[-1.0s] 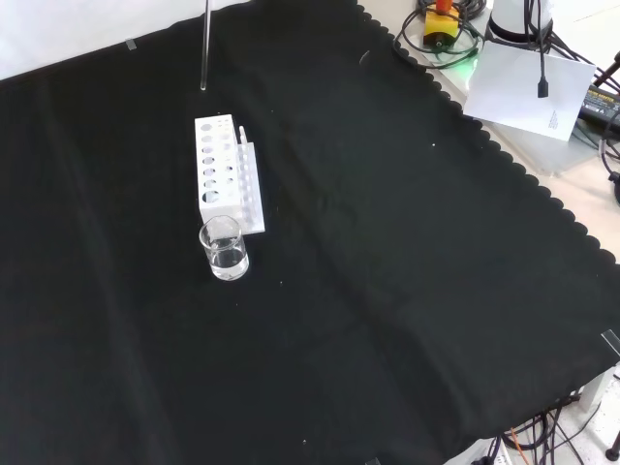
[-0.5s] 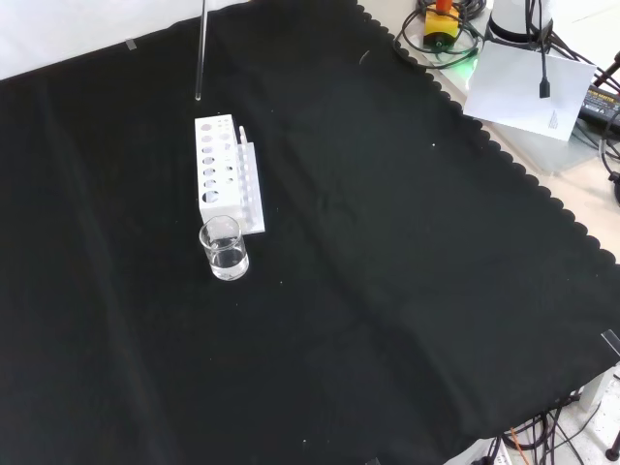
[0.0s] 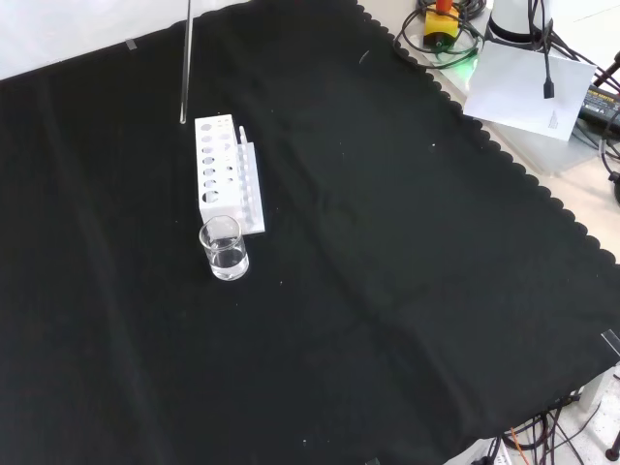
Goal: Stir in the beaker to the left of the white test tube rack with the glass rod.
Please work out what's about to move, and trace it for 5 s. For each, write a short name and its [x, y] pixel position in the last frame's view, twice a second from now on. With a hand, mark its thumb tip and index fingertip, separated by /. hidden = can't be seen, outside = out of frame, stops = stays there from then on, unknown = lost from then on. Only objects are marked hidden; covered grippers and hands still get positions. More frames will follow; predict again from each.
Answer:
glass rod: [189, 31] [183, 77] [206, 119] [207, 135] [213, 151] [215, 171] [212, 181] [209, 190] [210, 195] [215, 195] [216, 192]
five-fingered robot hand: outside [196, 17]/[182, 16] [214, 64]/[202, 66] [216, 84]/[204, 88] [220, 102]/[208, 108] [221, 127]/[209, 134] [216, 138]/[205, 145] [212, 149]/[200, 156] [212, 156]/[200, 163] [218, 155]/[206, 162] [219, 152]/[207, 159]

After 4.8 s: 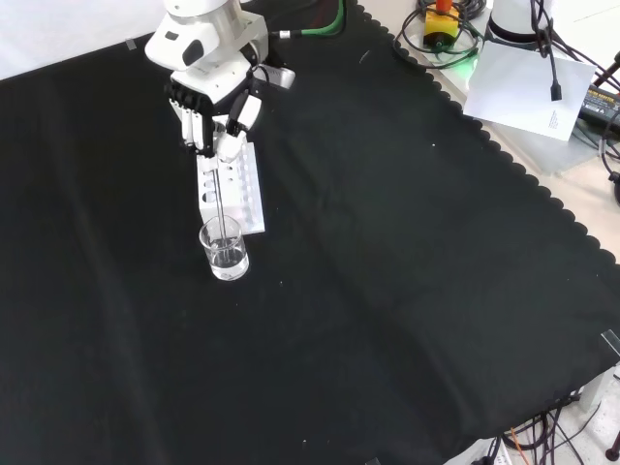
glass rod: [219, 195] [211, 189] [212, 181] [225, 194] [213, 200] [221, 205] [230, 210] [228, 205] [227, 201] [214, 194] [205, 190]
five-fingered robot hand: [222, 155]/[210, 162] [214, 148]/[203, 155] [215, 139]/[203, 146] [229, 154]/[218, 161] [217, 160]/[205, 167] [226, 167]/[214, 174] [234, 173]/[223, 181] [232, 168]/[221, 176] [230, 163]/[218, 171] [217, 155]/[206, 163] [208, 150]/[197, 158]

